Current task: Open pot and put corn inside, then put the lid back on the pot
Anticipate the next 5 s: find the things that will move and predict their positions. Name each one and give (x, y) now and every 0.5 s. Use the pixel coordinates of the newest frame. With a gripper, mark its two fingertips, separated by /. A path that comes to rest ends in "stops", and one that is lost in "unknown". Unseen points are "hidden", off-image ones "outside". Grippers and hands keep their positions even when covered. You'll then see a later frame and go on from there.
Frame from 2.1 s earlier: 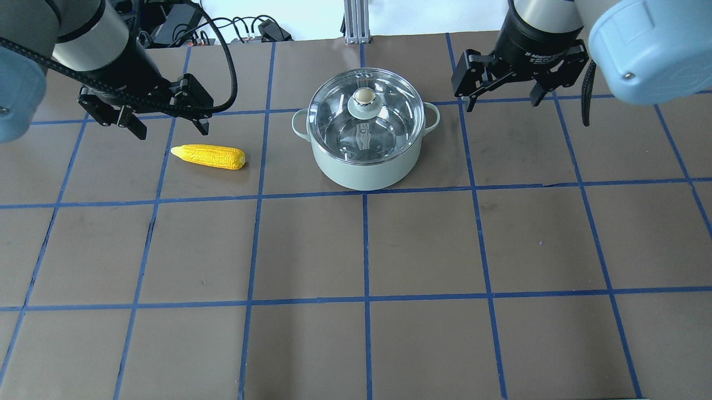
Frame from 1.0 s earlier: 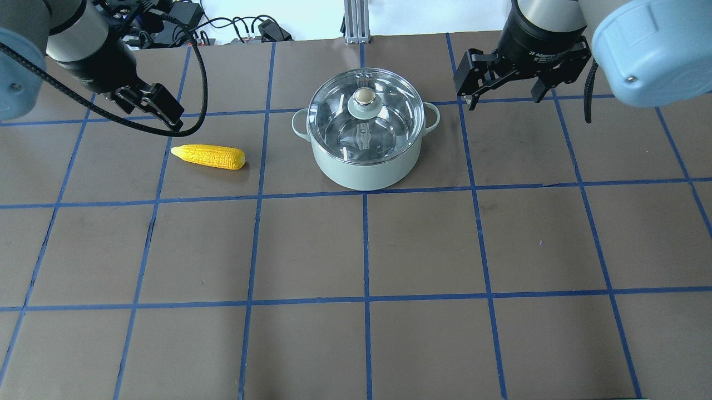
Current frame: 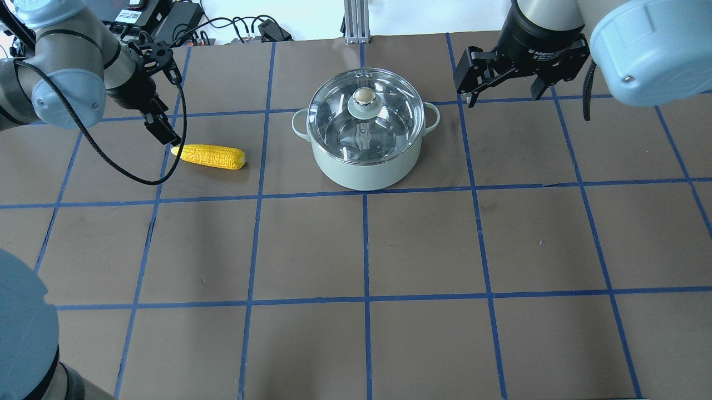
yellow corn cob: (209, 157) (209, 157) (209, 157) (209, 157) (209, 157) (208, 154) (197, 139) (187, 126) (194, 117) (240, 104) (289, 85)
glass pot lid with knob: (366, 114) (366, 114) (366, 114) (366, 114) (366, 114) (366, 114) (366, 114) (366, 114) (366, 107) (397, 93) (486, 92)
robot's left gripper: (165, 113)/(179, 142) (181, 120)/(188, 150) (190, 124)/(190, 155) (201, 132)/(198, 163) (204, 139)/(200, 168) (205, 148)/(203, 164) (194, 133)/(191, 148) (179, 119)/(178, 131) (189, 113)/(188, 126) (234, 101)/(235, 114) (280, 81)/(283, 95)
robot's right gripper: (472, 102)/(531, 95) (472, 100)/(531, 93) (469, 85)/(527, 79) (425, 58)/(476, 53) (365, 80)/(411, 80) (356, 93)/(399, 92) (352, 98)/(392, 97) (356, 102)/(382, 101) (355, 92)/(379, 90) (384, 73)/(411, 71) (469, 68)/(501, 64)

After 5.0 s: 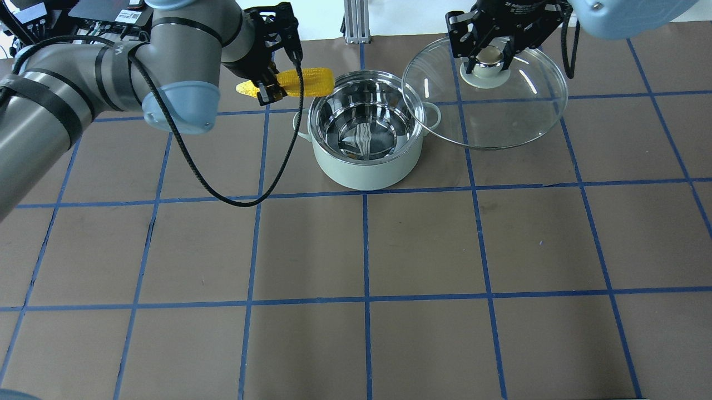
yellow corn cob: (287, 84) (331, 96) (363, 107) (367, 118) (371, 130) stops
glass pot lid with knob: (485, 91) (497, 108) (505, 120) (505, 118) (504, 116) (488, 91) (399, 97) (363, 113) stops
robot's left gripper: (277, 81)/(281, 95) (337, 86)/(341, 100) (355, 106)/(358, 119) (356, 106)/(363, 125) (346, 84)/(362, 121) (294, 69)/(320, 104) (217, 65)/(255, 87) (193, 91)/(242, 91) (158, 114)/(213, 112) (162, 125)/(217, 121) (139, 129)/(194, 123)
robot's right gripper: (466, 67)/(498, 64) (486, 86)/(519, 81) (489, 99)/(522, 94) (489, 100)/(521, 94) (488, 99)/(521, 93) (476, 70)/(508, 65) (389, 76)/(416, 74) (351, 96)/(375, 94) (351, 99)/(374, 96) stops

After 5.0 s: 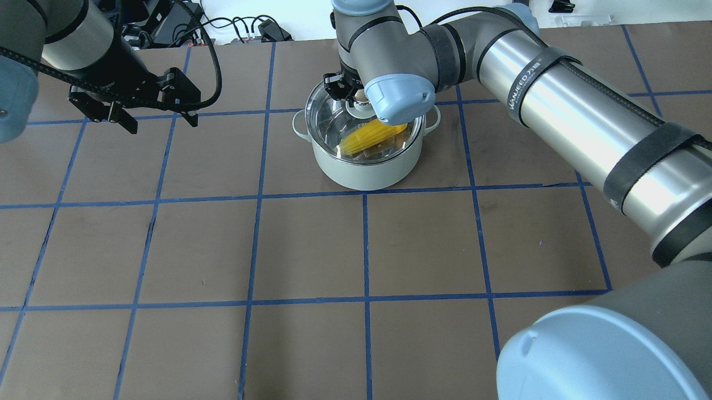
robot's right gripper: (354, 103)/(377, 100) (354, 101)/(377, 99) (358, 101)/(381, 98) (358, 103)/(381, 100) (357, 100)/(380, 97) (357, 103)/(380, 100) (358, 104)/(381, 101) (358, 103)/(381, 101) (353, 103)/(385, 99) (371, 92)/(419, 84) (447, 100)/(505, 95)

